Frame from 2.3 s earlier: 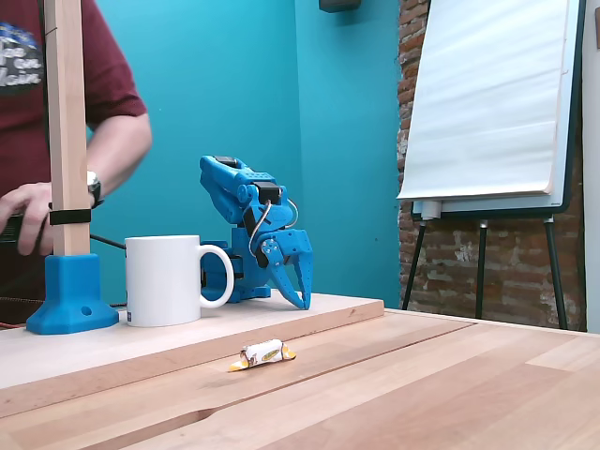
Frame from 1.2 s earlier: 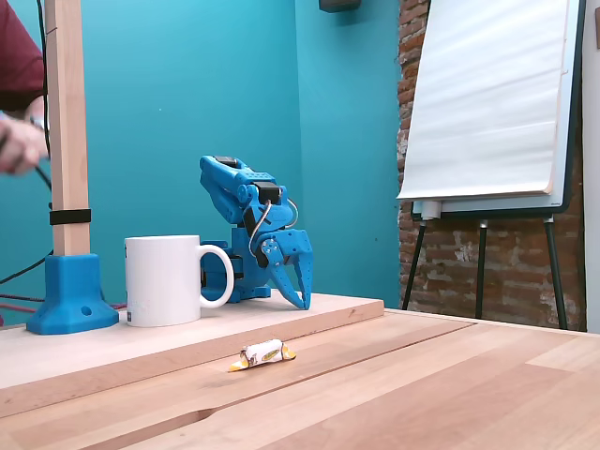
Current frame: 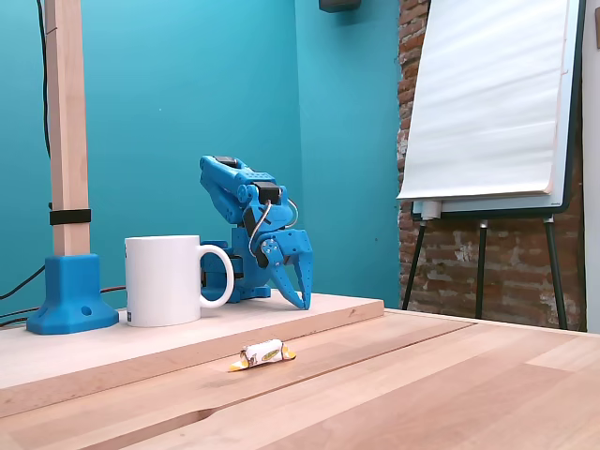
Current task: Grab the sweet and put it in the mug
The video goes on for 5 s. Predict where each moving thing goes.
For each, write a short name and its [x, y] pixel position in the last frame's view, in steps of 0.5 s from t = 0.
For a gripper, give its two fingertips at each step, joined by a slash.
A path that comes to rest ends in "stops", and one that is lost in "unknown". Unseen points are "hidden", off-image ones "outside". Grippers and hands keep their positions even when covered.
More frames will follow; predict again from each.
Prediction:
blue robot gripper: [307, 308]/[304, 308] [307, 308]/[304, 308] [307, 308]/[304, 308] [307, 308]/[304, 308] [307, 308]/[304, 308] [307, 308]/[304, 308] [307, 308]/[304, 308] [308, 303]/[305, 303] [313, 276]/[309, 276] [317, 249]/[313, 249] [318, 229]/[314, 228]

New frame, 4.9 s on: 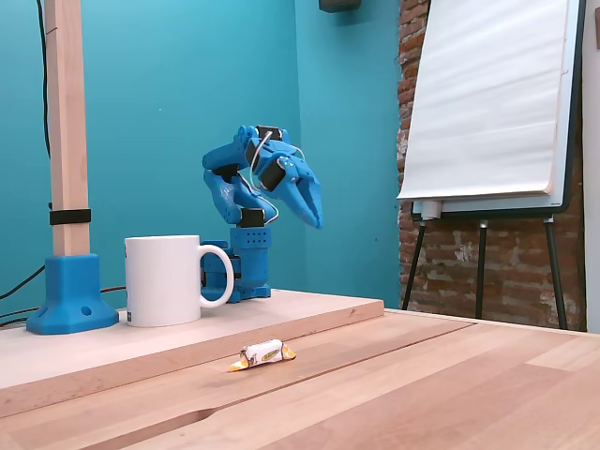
blue robot gripper: [321, 228]/[317, 227] [308, 235]/[304, 235] [295, 243]/[292, 243] [263, 260]/[259, 260] [254, 253]/[249, 253] [260, 252]/[257, 252] [257, 253]/[255, 254] [259, 257]/[259, 258] [274, 272]/[274, 274] [263, 295]/[264, 297] [260, 304]/[260, 306]

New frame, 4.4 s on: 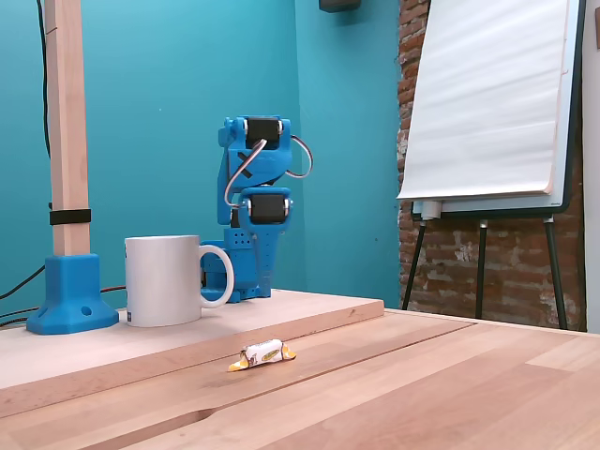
blue robot gripper: [263, 293]/[264, 295] [260, 302]/[260, 304] [257, 311]/[257, 313] [256, 318]/[255, 320] [256, 326]/[256, 327] [257, 333]/[257, 335] stops

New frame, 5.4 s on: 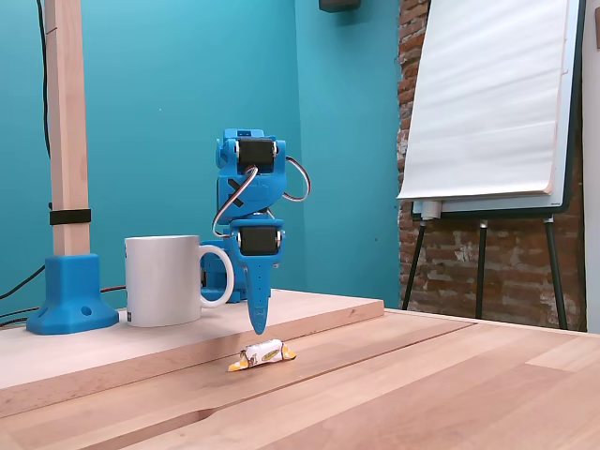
blue robot gripper: [260, 333]/[260, 335] [265, 324]/[270, 327] [275, 322]/[282, 324] [285, 320]/[294, 322] [294, 318]/[307, 319] [296, 324]/[304, 326] [292, 325]/[295, 329] [287, 320]/[291, 323] [307, 313]/[322, 314] [334, 300]/[373, 295] [321, 301]/[341, 298]

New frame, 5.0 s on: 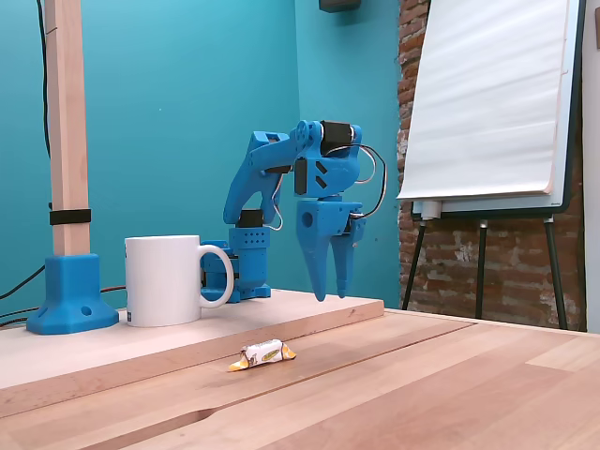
blue robot gripper: [321, 301]/[341, 298] [319, 300]/[344, 298] [317, 299]/[347, 298] [311, 312]/[334, 312] [302, 332]/[310, 336] [297, 336]/[291, 340] [298, 315]/[279, 317] [300, 293]/[266, 293] [295, 290]/[269, 287] [295, 286]/[273, 284] [230, 291]/[222, 286]

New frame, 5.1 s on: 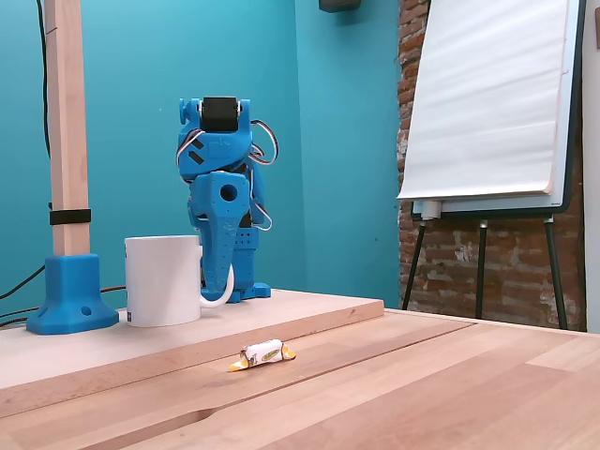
blue robot gripper: [215, 292]/[210, 287] [243, 303]/[233, 299] [272, 313]/[257, 311] [293, 323]/[274, 322] [283, 331]/[265, 329] [276, 337]/[259, 335] [275, 345]/[258, 342] [277, 354]/[259, 351] stops

